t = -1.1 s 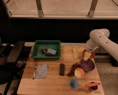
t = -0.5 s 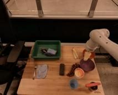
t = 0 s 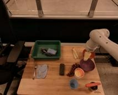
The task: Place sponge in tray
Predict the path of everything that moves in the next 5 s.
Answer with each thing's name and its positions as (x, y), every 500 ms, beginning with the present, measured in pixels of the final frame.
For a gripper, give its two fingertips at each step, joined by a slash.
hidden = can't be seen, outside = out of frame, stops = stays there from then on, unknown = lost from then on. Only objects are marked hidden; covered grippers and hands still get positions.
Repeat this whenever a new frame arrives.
robot's right gripper: (84, 60)/(84, 48) (84, 60)/(84, 48) (84, 59)/(84, 48) (80, 56)/(78, 45) (68, 53)/(63, 42) (64, 53)/(59, 42) (63, 53)/(58, 43) (57, 51)/(51, 42) (54, 52)/(48, 43) (54, 53)/(47, 45) (55, 54)/(49, 47)

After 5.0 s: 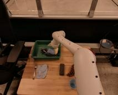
blue sponge: (52, 51) (51, 52) (51, 52) (49, 50) (47, 42) (48, 34) (50, 33) (50, 36) (49, 42) (49, 46) (51, 48)
robot's right gripper: (55, 54)/(49, 47) (55, 56)/(49, 49) (53, 55)/(50, 52) (51, 52)/(51, 52) (50, 45)/(50, 45) (52, 37)/(52, 37) (54, 37)/(54, 36) (54, 40)/(53, 39) (52, 45)/(52, 44) (51, 50)/(50, 47) (55, 54)/(51, 47)

